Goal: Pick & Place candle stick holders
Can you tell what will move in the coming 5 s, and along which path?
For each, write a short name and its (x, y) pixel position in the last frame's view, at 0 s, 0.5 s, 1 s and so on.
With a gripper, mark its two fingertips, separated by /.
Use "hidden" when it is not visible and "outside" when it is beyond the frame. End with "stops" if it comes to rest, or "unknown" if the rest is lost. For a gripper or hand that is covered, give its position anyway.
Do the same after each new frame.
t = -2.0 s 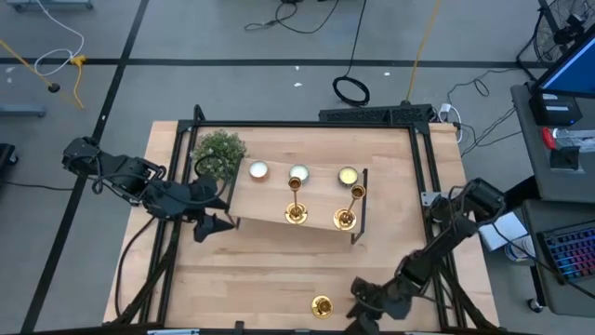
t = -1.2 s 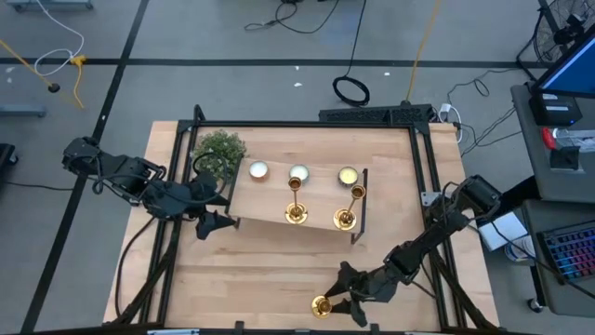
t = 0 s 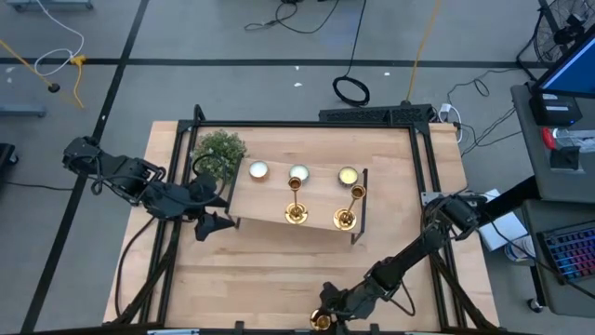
short gold candlestick holder: (321, 319) (320, 319) (320, 306) (320, 285) (320, 267) (317, 259) (313, 249) (305, 246) (304, 253) (289, 265) (288, 269)
robot's left gripper: (231, 206)/(236, 225) (231, 206)/(236, 224) (231, 209)/(235, 228) (234, 215)/(236, 234) (257, 232)/(255, 253) (281, 230)/(279, 252) (287, 232)/(283, 254) (289, 230)/(285, 252) (285, 241)/(280, 262) (291, 249)/(286, 266) (292, 254)/(287, 272)
robot's right gripper: (315, 333)/(313, 323) (315, 328)/(314, 326) (310, 319)/(310, 318) (311, 285)/(311, 285) (310, 267)/(310, 266) (308, 260)/(308, 260) (303, 246)/(303, 245) (294, 243)/(294, 242) (296, 253)/(296, 253) (280, 264)/(280, 263) (276, 266)/(276, 265)

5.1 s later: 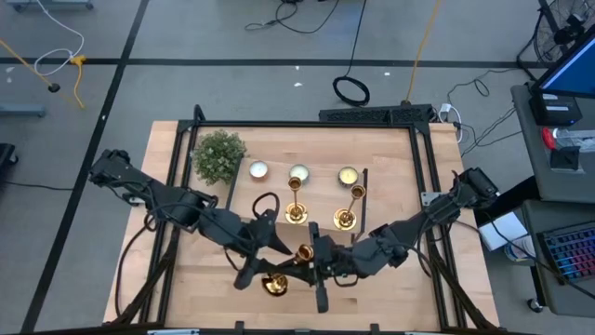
short gold candlestick holder: (288, 269) (288, 268) (286, 262) (286, 256) (285, 255) (285, 256) (284, 254) (273, 235) (258, 207) (251, 194) (246, 184)
robot's left gripper: (291, 257)/(286, 275) (282, 261)/(276, 278) (287, 258)/(281, 275) (288, 255)/(283, 272) (288, 255)/(285, 265) (286, 261)/(285, 264) (284, 261)/(284, 262) (273, 240)/(273, 241) (254, 210)/(254, 211) (251, 198)/(251, 199) (245, 188)/(245, 189)
robot's right gripper: (276, 266)/(276, 265) (277, 266)/(277, 266) (276, 260)/(276, 259) (275, 252)/(275, 252) (275, 251)/(275, 250) (275, 252)/(275, 251) (274, 254)/(275, 244) (273, 252)/(275, 237) (276, 259)/(276, 243) (293, 263)/(290, 245) (330, 262)/(325, 243)

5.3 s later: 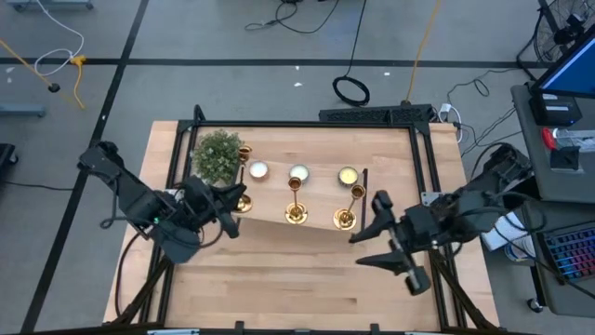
short gold candlestick holder: (243, 179) (254, 178) (258, 179) (259, 186) (257, 187) (257, 189) (257, 193) stops
robot's left gripper: (246, 185)/(247, 186) (256, 183)/(257, 183) (260, 182)/(261, 182) (261, 189)/(262, 190) (257, 190)/(258, 191) (256, 191)/(257, 191) (258, 194)/(259, 195) (259, 195)/(260, 196) stops
robot's right gripper: (356, 260)/(348, 242) (373, 264)/(365, 246) (369, 261)/(363, 245) (362, 241)/(360, 228) (359, 235)/(358, 225) (362, 231)/(362, 222) (364, 230)/(363, 222) (368, 227)/(367, 218) stops

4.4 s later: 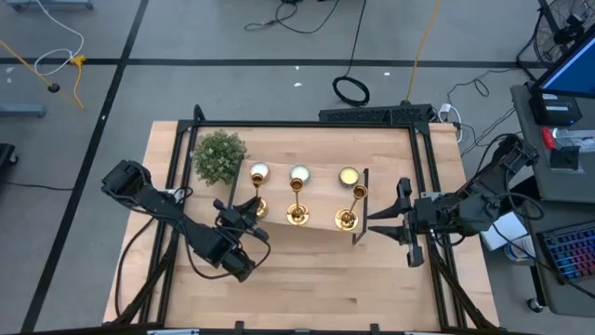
robot's left gripper: (259, 197)/(261, 197) (259, 198)/(261, 200) (256, 195)/(258, 197) (255, 197)/(260, 200) (251, 193)/(261, 200) (252, 192)/(261, 199) (247, 191)/(256, 198) (241, 197)/(251, 204) (233, 215)/(241, 224) (221, 239)/(228, 246) (207, 241)/(208, 241)
robot's right gripper: (368, 227)/(367, 218) (369, 225)/(368, 216) (370, 222)/(369, 214) (370, 222)/(369, 213) (370, 222)/(369, 213) (370, 222)/(369, 213) (370, 219)/(370, 211) (370, 219)/(370, 211) (370, 219)/(370, 211) (371, 223)/(370, 215) (365, 253)/(363, 246)

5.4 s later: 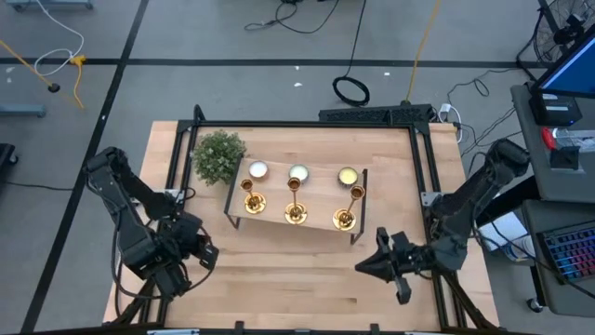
robot's left gripper: (207, 236)/(207, 236) (204, 233)/(204, 233) (205, 234)/(205, 234) (205, 228)/(205, 228) (208, 218)/(208, 218) (218, 215)/(218, 215) (225, 217)/(225, 217) (229, 217)/(229, 217) (231, 218)/(231, 218) (237, 219)/(237, 219) (238, 220)/(238, 220)
robot's right gripper: (356, 268)/(355, 268) (344, 284)/(344, 284) (338, 287)/(338, 287) (331, 268)/(331, 268) (330, 261)/(330, 261) (334, 261)/(334, 261) (335, 259)/(335, 259) (335, 259)/(335, 259) (335, 259)/(335, 259) (336, 260)/(336, 260) (342, 253)/(342, 253)

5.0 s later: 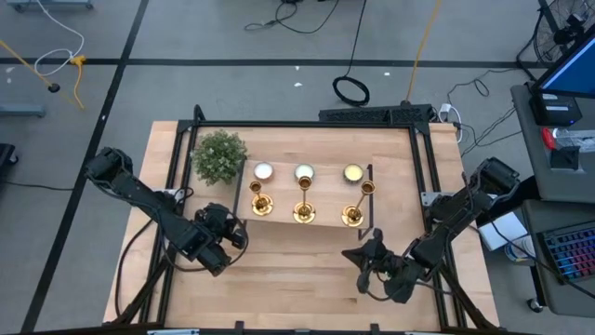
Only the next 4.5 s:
robot's left gripper: (238, 220)/(238, 220) (240, 221)/(240, 221) (241, 222)/(241, 222) (242, 223)/(242, 223) (244, 223)/(244, 223) (241, 221)/(241, 221) (229, 212)/(229, 212) (231, 210)/(231, 210) (228, 210)/(228, 210) (224, 220)/(224, 220)
robot's right gripper: (342, 253)/(342, 253) (349, 245)/(349, 245) (354, 241)/(354, 241) (360, 237)/(360, 237) (363, 235)/(363, 235) (364, 236)/(364, 236) (360, 242)/(360, 242) (353, 245)/(353, 245) (355, 239)/(355, 239) (369, 229)/(369, 229)

